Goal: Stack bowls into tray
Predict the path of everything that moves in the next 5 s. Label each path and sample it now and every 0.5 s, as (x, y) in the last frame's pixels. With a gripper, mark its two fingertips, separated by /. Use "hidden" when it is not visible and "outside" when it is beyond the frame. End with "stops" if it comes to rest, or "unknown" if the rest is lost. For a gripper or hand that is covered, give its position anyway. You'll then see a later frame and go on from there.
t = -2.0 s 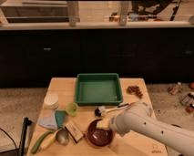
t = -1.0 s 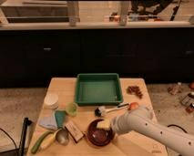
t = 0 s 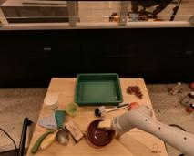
dark maroon bowl: (101, 133) (99, 130) (97, 127) (97, 126) (97, 125) (98, 125) (98, 124) (98, 120) (98, 116) (97, 112) (97, 109)
pinkish-brown bowl: (100, 134) (98, 132) (96, 130) (96, 129) (96, 129) (96, 129) (97, 128) (97, 124) (96, 120) (96, 116) (96, 112)
robot's right gripper: (117, 132)/(99, 126) (113, 132)/(101, 128) (108, 130)/(106, 130) (108, 130)/(107, 129) (110, 129)/(108, 128) (110, 128)/(109, 128) (109, 126)/(108, 126) (107, 120)/(106, 120) (107, 114)/(106, 113) (107, 109)/(106, 109) (108, 105)/(107, 104)

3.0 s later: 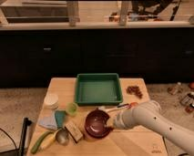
dark maroon bowl: (98, 124) (98, 120) (98, 116) (97, 112) (97, 109) (97, 105) (97, 101) (96, 97) (96, 93) (96, 90) (95, 86)
pinkish-brown bowl: (97, 128) (97, 124) (96, 120) (96, 116) (96, 112) (96, 108) (96, 104) (96, 100) (95, 96) (95, 92) (95, 87)
robot's right gripper: (109, 126)/(108, 126) (107, 120)/(106, 120) (107, 114)/(106, 113) (107, 109)/(106, 109) (108, 105)/(107, 104) (105, 100)/(104, 100) (104, 96)/(103, 96) (103, 94)/(102, 93) (103, 91)/(102, 91) (105, 90)/(104, 89) (105, 89)/(104, 88)

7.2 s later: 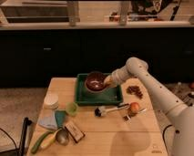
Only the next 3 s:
dark maroon bowl: (96, 81) (97, 82) (100, 85) (101, 86) (102, 87) (102, 88) (102, 89)
pinkish-brown bowl: (96, 83) (97, 84) (99, 87) (100, 88) (101, 89) stops
robot's right gripper: (105, 85)/(104, 85) (106, 86)/(105, 86) (108, 89)/(107, 88) (111, 92)/(105, 87) (113, 93)/(102, 84) (112, 93)/(100, 83) (111, 91)/(97, 83)

